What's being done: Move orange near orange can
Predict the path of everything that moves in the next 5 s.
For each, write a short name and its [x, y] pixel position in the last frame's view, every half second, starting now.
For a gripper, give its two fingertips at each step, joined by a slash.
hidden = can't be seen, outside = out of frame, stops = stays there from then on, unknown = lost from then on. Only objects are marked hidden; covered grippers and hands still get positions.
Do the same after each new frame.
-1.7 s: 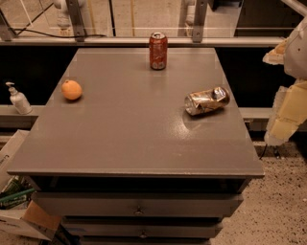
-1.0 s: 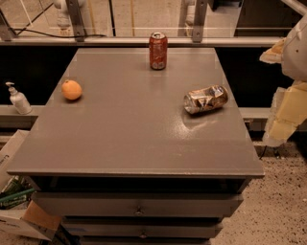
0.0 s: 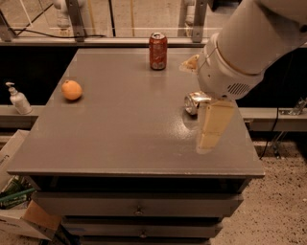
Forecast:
robot gripper with yellow fingers: [203, 151]/[181, 68] [192, 150]/[168, 69] [181, 148]/[155, 70] [169, 134]/[142, 64] [150, 117]/[124, 55] [134, 114]/[113, 56] [118, 110]/[102, 57] [106, 108]/[95, 57] [97, 107]/[93, 58] [89, 106]/[89, 59] [82, 107]/[85, 61]

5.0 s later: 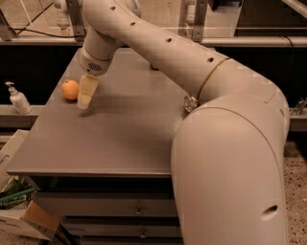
orange fruit: [71, 90] [71, 90] [73, 88] [74, 85] [76, 82] [85, 76] [98, 67] [109, 60] [116, 58] [138, 56] [161, 53]
robot gripper with yellow fingers: [82, 107]/[85, 61] [76, 108]/[81, 64] [73, 104]/[79, 68] [73, 99]/[78, 72] [73, 93]/[77, 77] [83, 88]/[86, 70] [95, 80]/[98, 62] [107, 74]/[109, 55] [113, 72]/[115, 54] [135, 70]/[137, 51] [157, 67]/[159, 48]

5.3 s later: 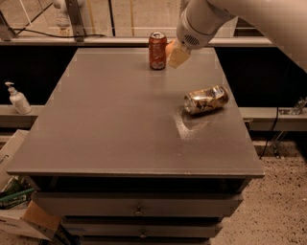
orange fruit: [176, 51] [192, 59] [208, 66] [222, 75] [234, 84] [234, 90] [232, 95] [229, 100] [227, 103] [225, 105] [224, 105]
robot gripper with yellow fingers: [172, 66]/[174, 46] [188, 73]/[189, 53] [204, 81]/[204, 60] [218, 90]/[218, 68] [229, 100]/[230, 77] [229, 105]/[230, 82] [226, 109]/[227, 88] [223, 114]/[225, 93] [221, 117]/[223, 96] [219, 119]/[221, 98] [218, 119]/[220, 98]

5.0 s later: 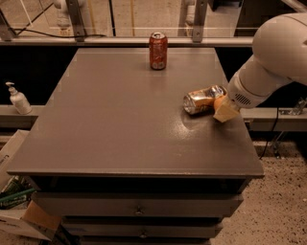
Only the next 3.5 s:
robot gripper with yellow fingers: [218, 119]/[220, 98] [214, 126]/[224, 93] [212, 132]/[231, 84] [218, 128]/[239, 76] [228, 121]/[254, 63] [226, 120]/[250, 60] [226, 119]/[249, 59] [235, 120]/[255, 61]

